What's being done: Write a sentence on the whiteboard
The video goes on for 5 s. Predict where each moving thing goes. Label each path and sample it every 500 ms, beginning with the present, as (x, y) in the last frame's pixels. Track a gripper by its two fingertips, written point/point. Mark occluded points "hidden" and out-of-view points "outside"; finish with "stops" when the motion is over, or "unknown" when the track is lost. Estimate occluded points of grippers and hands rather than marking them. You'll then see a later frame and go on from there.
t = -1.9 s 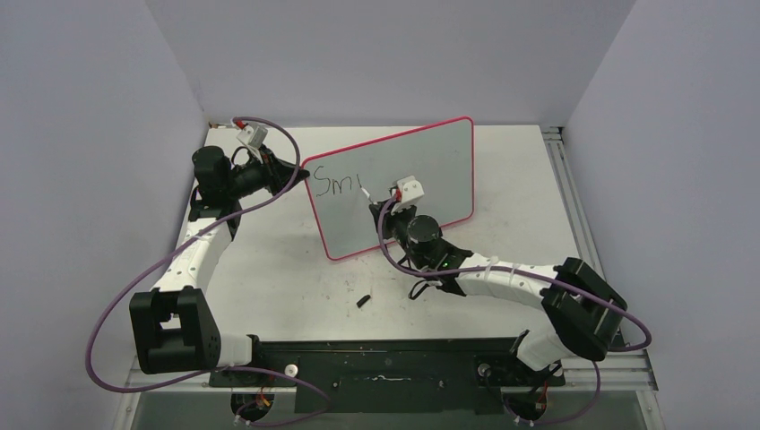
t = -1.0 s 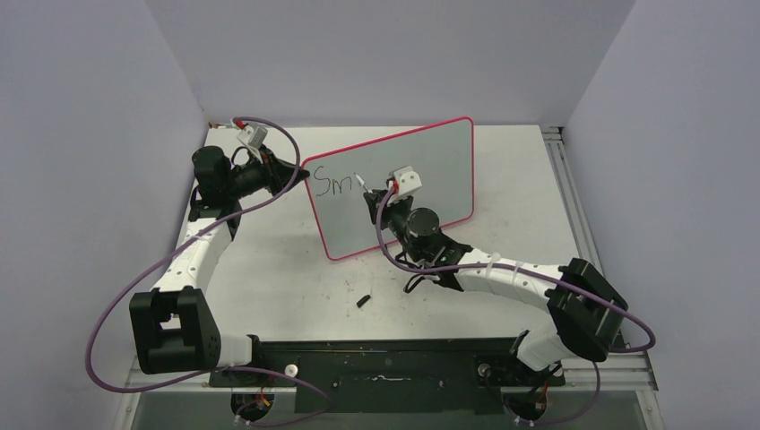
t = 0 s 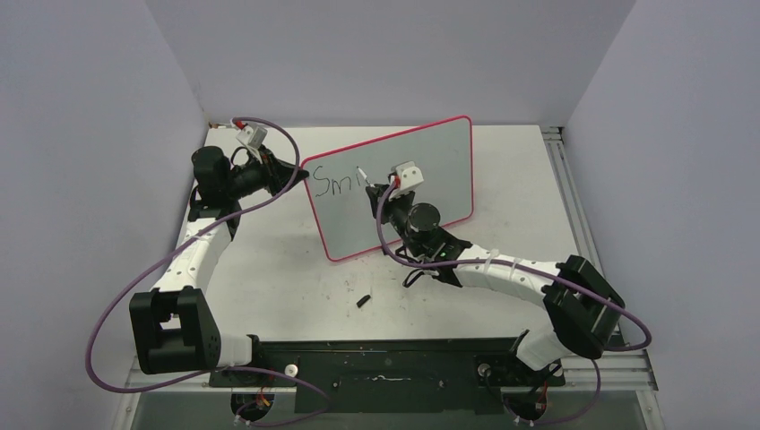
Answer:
white marker pen: (370, 186) (376, 178) (376, 176) (376, 183) (376, 203) (378, 206) (381, 202) (383, 193) stops
robot's right gripper: (369, 186)/(374, 184) (376, 177)/(381, 175) (376, 176)/(381, 174) (375, 184)/(380, 182) (376, 206)/(380, 204) (378, 209)/(383, 207) (380, 204)/(385, 202) stops

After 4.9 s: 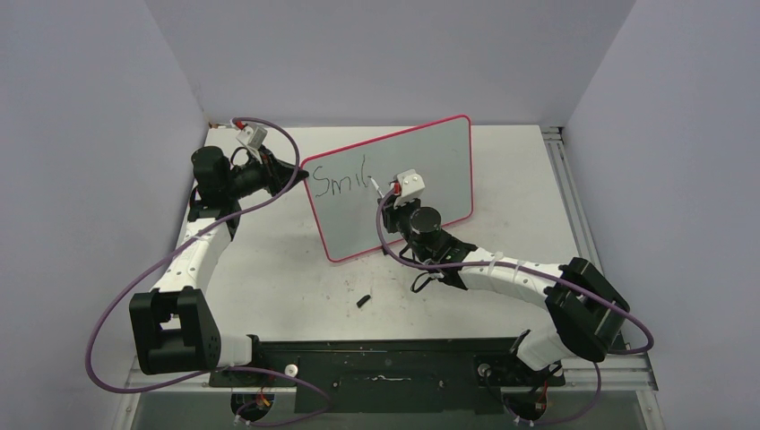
white marker pen: (381, 196) (383, 192) (381, 190) (379, 196) (382, 202) (389, 198) (389, 199) (389, 198) (386, 203) (392, 200) (408, 189)
robot's right gripper: (381, 198)/(386, 196) (384, 196)/(389, 194) (381, 190)/(386, 188) (377, 198)/(382, 196) (382, 208)/(387, 206) (388, 201)/(393, 199) (389, 203)/(395, 201) (389, 204)/(394, 202) (386, 208)/(391, 206) (389, 201)/(394, 199) (406, 191)/(411, 189)

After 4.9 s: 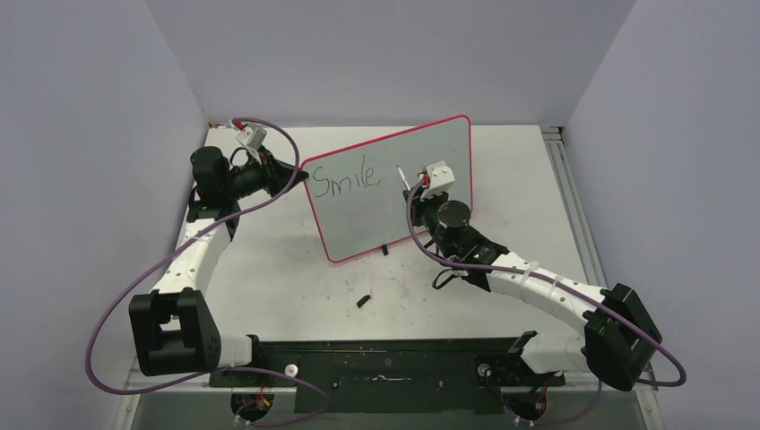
white marker pen: (408, 189) (403, 190) (399, 191) (398, 190) (394, 196) (396, 199) (396, 201) (399, 199) (400, 197) (400, 194) (406, 191)
robot's right gripper: (405, 191)/(410, 189) (400, 194)/(405, 192) (398, 196)/(403, 194) (396, 195)/(401, 193) (394, 202)/(399, 199) (398, 204)/(402, 202) (393, 210)/(397, 208) (399, 204)/(403, 202) (400, 202)/(405, 200) (399, 201)/(404, 199) (405, 197)/(409, 196)

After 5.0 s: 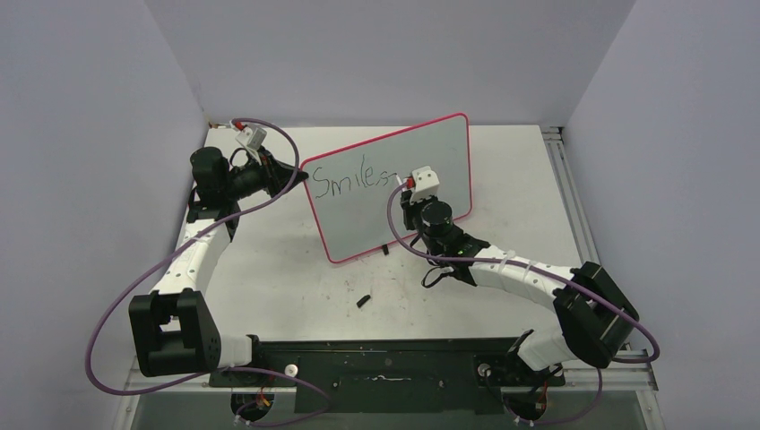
white marker pen: (406, 191) (407, 189) (404, 182) (400, 177) (403, 191) (405, 199) (409, 194) (410, 188) (407, 185) (406, 189) (407, 193)

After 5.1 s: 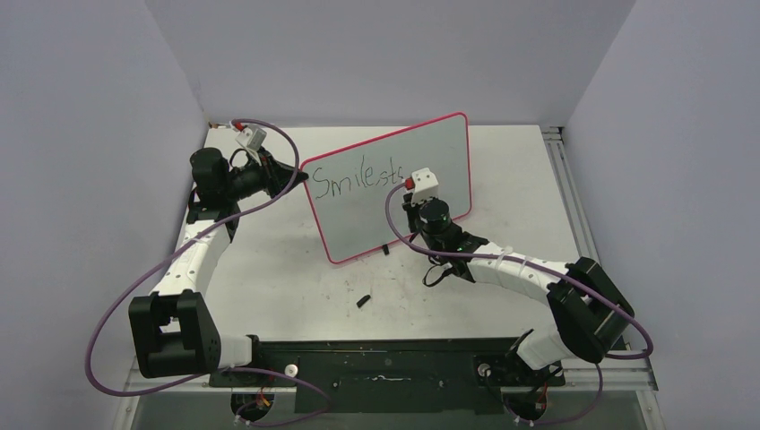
white marker pen: (407, 194) (407, 182) (410, 185) (412, 189) (412, 187) (411, 182) (412, 187) (418, 185) (419, 182) (419, 178) (417, 187)
robot's right gripper: (410, 203)/(415, 201) (408, 191)/(413, 189) (410, 199)/(415, 197) (415, 203)/(420, 202) (415, 188)/(420, 187) (415, 191)/(420, 189) (416, 198)/(421, 196) (422, 195)/(427, 193) (426, 187)/(431, 186) (423, 189)/(427, 187) (419, 197)/(424, 196)

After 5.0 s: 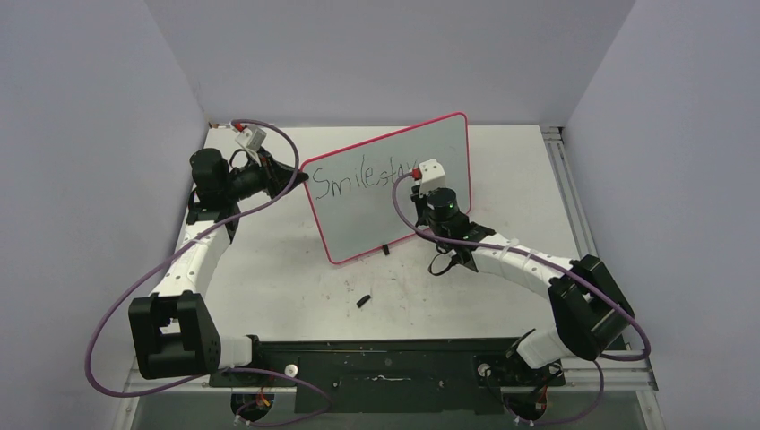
white marker pen: (417, 188) (408, 203) (421, 195) (437, 180) (437, 170) (434, 165) (436, 171) (440, 180) (439, 172) stops
robot's right gripper: (418, 199)/(423, 197) (409, 220)/(413, 218) (417, 206)/(422, 204) (435, 188)/(440, 186) (435, 183)/(440, 181) (435, 177)/(440, 175) (437, 198)/(442, 196) (443, 196)/(448, 194) (441, 189)/(446, 187) (439, 189)/(444, 188) (436, 195)/(440, 193)

